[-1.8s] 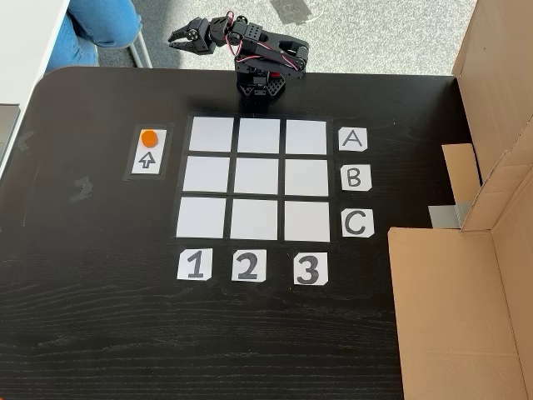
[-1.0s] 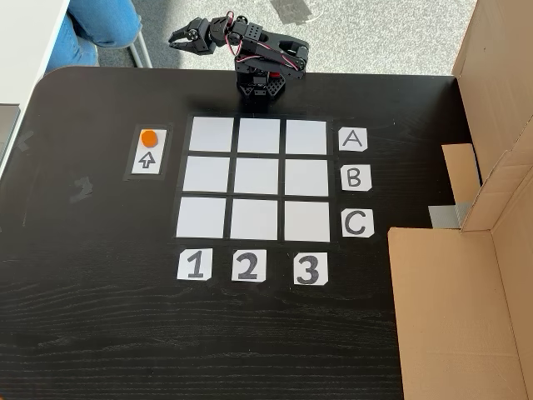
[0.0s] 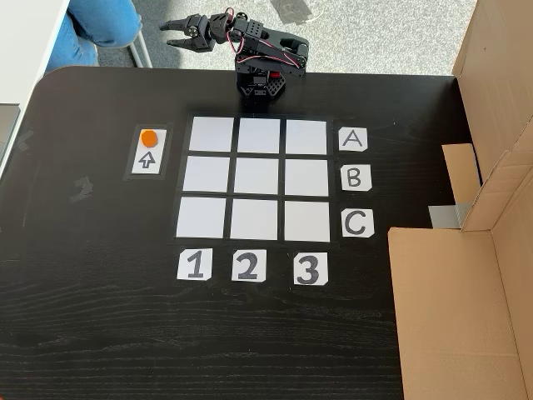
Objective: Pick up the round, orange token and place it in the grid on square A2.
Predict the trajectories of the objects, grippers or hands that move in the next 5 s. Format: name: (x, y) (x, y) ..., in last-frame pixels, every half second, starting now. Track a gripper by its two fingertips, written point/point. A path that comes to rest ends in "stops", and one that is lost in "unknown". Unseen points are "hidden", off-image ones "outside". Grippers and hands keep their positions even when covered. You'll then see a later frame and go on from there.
round orange token: (148, 138) (148, 138) (148, 138) (148, 138) (148, 138) (148, 138) (148, 138) (148, 136) (148, 126) (154, 107) (184, 107)
gripper: (165, 40)/(160, 31) (162, 58)/(142, 47) (156, 77)/(130, 71) (156, 105)/(130, 104) (161, 125)/(135, 127) (159, 137)/(134, 139) (160, 140)/(136, 142) (158, 141)/(149, 141) (150, 127)/(140, 128) (158, 107)/(151, 111) (186, 108)/(187, 114)

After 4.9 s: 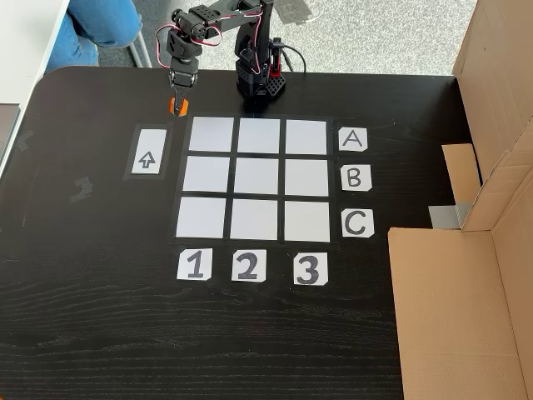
round orange token: (178, 106) (209, 112) (239, 119) (253, 123) (255, 126) (257, 128) stops
gripper: (179, 107)/(178, 113) (218, 116)/(223, 122) (244, 121)/(251, 126) (251, 126)/(258, 130) (252, 127)/(259, 132) (252, 129)/(263, 135) (246, 139)/(258, 146) (195, 133)/(199, 140) (120, 52)/(114, 50) outside (154, 24)/(154, 23)

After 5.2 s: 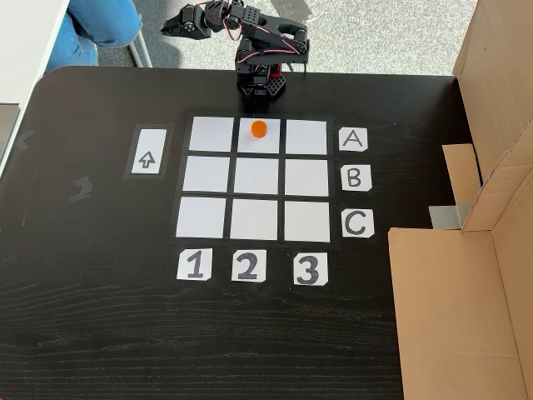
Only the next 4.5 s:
gripper: (161, 33)/(160, 32) (169, 49)/(169, 49) stops

